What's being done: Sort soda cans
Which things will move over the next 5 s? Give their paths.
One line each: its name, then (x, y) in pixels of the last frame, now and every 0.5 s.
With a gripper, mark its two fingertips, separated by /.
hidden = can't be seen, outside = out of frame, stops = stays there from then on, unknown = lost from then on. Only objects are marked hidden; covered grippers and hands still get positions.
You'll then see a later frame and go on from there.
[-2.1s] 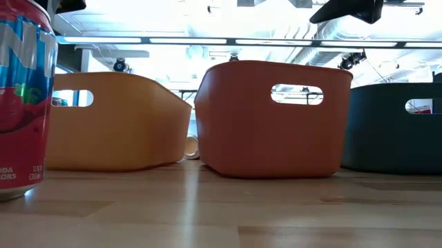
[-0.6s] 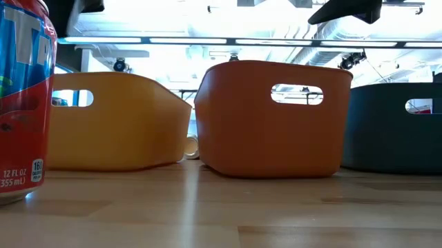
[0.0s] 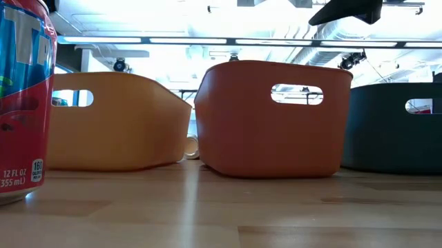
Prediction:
red and blue soda can: (10, 98) (15, 98) (23, 38) (65, 10) (121, 22) hidden hidden hidden hidden hidden hidden
robot's left gripper: (52, 17)/outside (55, 76)/outside (45, 77)/outside outside (146, 59)/(148, 52) (135, 107)/(140, 105) (136, 114)/(149, 112) (145, 96)/(158, 89) (128, 93)/(144, 95) (114, 108)/(136, 107) (110, 93)/(134, 92)
robot's right gripper: outside/(311, 23) outside/(312, 24) outside/(315, 28) outside/(316, 30) (285, 5)/(303, 35) (269, 21)/(287, 44) (265, 38)/(278, 56) (261, 45)/(276, 62) (249, 34)/(266, 55) (251, 36)/(266, 57) (253, 41)/(266, 59)

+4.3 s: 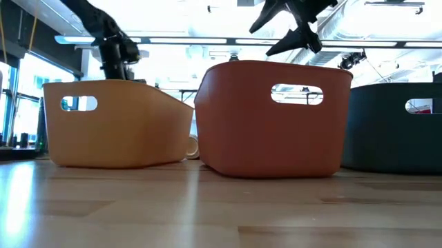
robot's left gripper: (113, 110)/(135, 109) (116, 99)/(138, 97) (104, 103)/(128, 105) (97, 108)/(119, 113) (96, 109)/(118, 115) (109, 112)/(131, 114) (100, 109)/(122, 114) (95, 112)/(116, 120) (92, 112)/(112, 122) (101, 120)/(123, 126) (107, 121)/(129, 127)
robot's right gripper: (250, 34)/(265, 55) (253, 38)/(267, 57) (254, 46)/(266, 62) (265, 69)/(275, 82) (264, 74)/(274, 90) (259, 68)/(269, 85) (259, 68)/(269, 85) (260, 70)/(269, 85) (260, 70)/(269, 86) (260, 70)/(269, 86) (262, 73)/(272, 89)

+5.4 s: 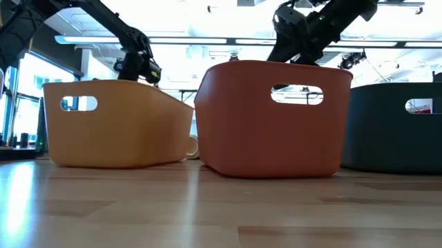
red and blue soda can: hidden hidden hidden hidden hidden (145, 48) (152, 73) (162, 112) hidden hidden hidden
robot's left gripper: (103, 112)/(125, 119) (105, 118)/(126, 125) (103, 127)/(127, 130) (106, 128)/(126, 130) (121, 93)/(138, 92) (144, 34)/(154, 19) (152, 71)/(157, 66) (162, 105)/(164, 105) (162, 106)/(166, 105) (173, 63)/(180, 58) (125, 34)/(129, 12)
robot's right gripper: (263, 74)/(273, 90) (263, 74)/(273, 90) (262, 74)/(274, 90) (262, 74)/(274, 90) (258, 69)/(271, 87) (251, 60)/(265, 81) (250, 59)/(265, 81) (251, 61)/(266, 81) (251, 61)/(266, 81) (251, 62)/(266, 81) (248, 56)/(261, 77)

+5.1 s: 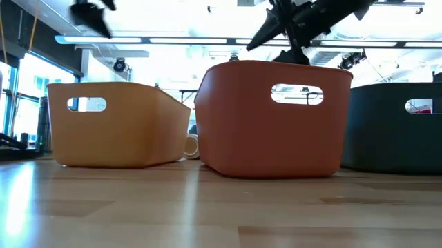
robot's left gripper: (111, 40)/(115, 14) (91, 38)/(86, 8) (64, 13)/outside (58, 35)/outside (89, 40)/(79, 2) (143, 18)/outside (161, 16)/outside (160, 23)/outside (160, 23)/outside stops
robot's right gripper: (246, 50)/(257, 72) outside/(235, 24) outside/(240, 4) outside outside outside outside/(254, 1) outside/(255, 6) outside/(258, 17) outside/(261, 26) outside/(262, 30)

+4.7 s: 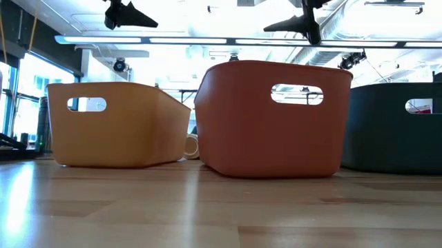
robot's right gripper: outside/(262, 30) outside/(263, 30) outside/(261, 27) outside outside outside outside outside outside outside outside

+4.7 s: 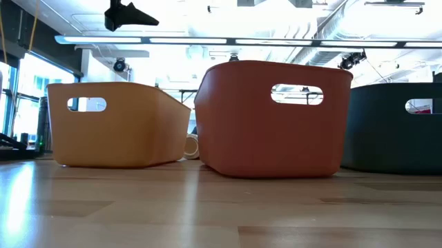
green soda can: hidden hidden hidden hidden hidden hidden hidden hidden (441, 107) (429, 112) (417, 118)
robot's left gripper: (159, 23)/outside (159, 23)/outside (157, 27)/outside (157, 28)/outside (157, 28)/outside (157, 28)/outside (157, 28)/outside (156, 26)/outside outside (123, 12)/outside (123, 11)/outside
robot's right gripper: outside outside outside outside outside outside outside outside outside outside (404, 16)/(425, 39)

